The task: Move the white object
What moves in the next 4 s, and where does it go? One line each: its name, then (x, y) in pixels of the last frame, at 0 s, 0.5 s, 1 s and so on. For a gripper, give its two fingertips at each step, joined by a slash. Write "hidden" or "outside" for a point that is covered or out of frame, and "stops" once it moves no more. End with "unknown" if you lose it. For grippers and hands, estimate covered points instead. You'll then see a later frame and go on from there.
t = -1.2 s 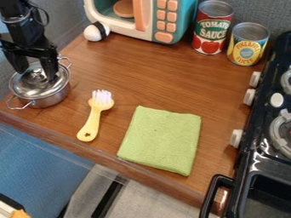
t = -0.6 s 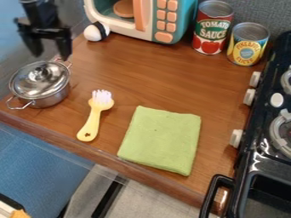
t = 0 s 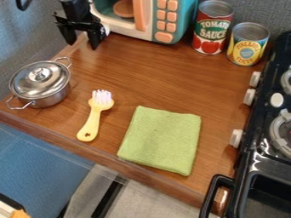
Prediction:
white toy sushi with black band: (97, 31) (97, 31) (96, 31) (96, 30) (102, 39) (110, 51) (125, 58) (154, 58) (182, 59)
black robot gripper: (71, 45)/(94, 49) (80, 44)/(99, 48) (80, 41)/(96, 46) (82, 41)/(93, 44) (81, 50)/(89, 53) (79, 61)/(85, 64) (83, 69)/(90, 73) (96, 73)/(110, 79) (110, 76)/(130, 85)

